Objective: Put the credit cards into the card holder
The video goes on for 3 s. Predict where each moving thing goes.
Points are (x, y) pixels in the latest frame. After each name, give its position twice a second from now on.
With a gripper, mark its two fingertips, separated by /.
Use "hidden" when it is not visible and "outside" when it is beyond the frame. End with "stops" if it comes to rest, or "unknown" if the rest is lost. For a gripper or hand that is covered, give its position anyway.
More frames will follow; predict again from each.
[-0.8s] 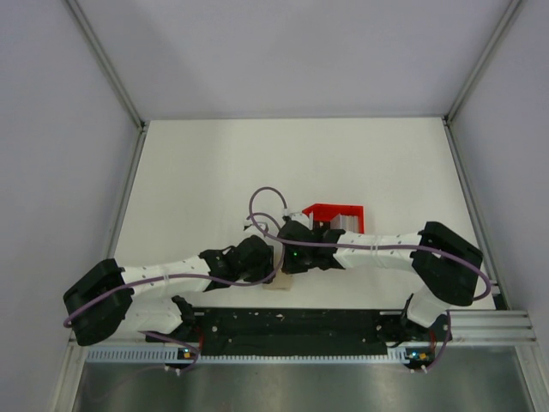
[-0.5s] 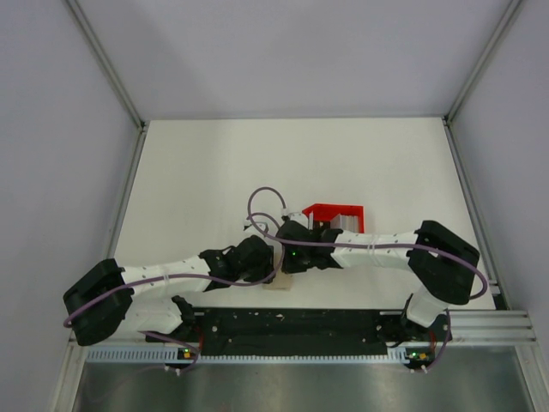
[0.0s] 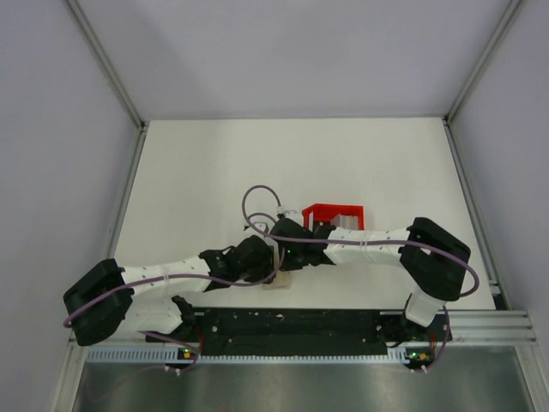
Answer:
robot's left gripper: (260, 273)/(274, 274) (261, 273)/(274, 274) (261, 273)/(273, 274) (261, 273)/(273, 274) (259, 275)/(271, 275) (253, 275)/(269, 275) (238, 259)/(266, 257)
robot's right gripper: (280, 267)/(281, 267) (279, 267)/(281, 267) (279, 266)/(281, 266) (280, 266)/(281, 266) (279, 266)/(281, 266) (280, 261)/(282, 261) (304, 236)/(328, 235)

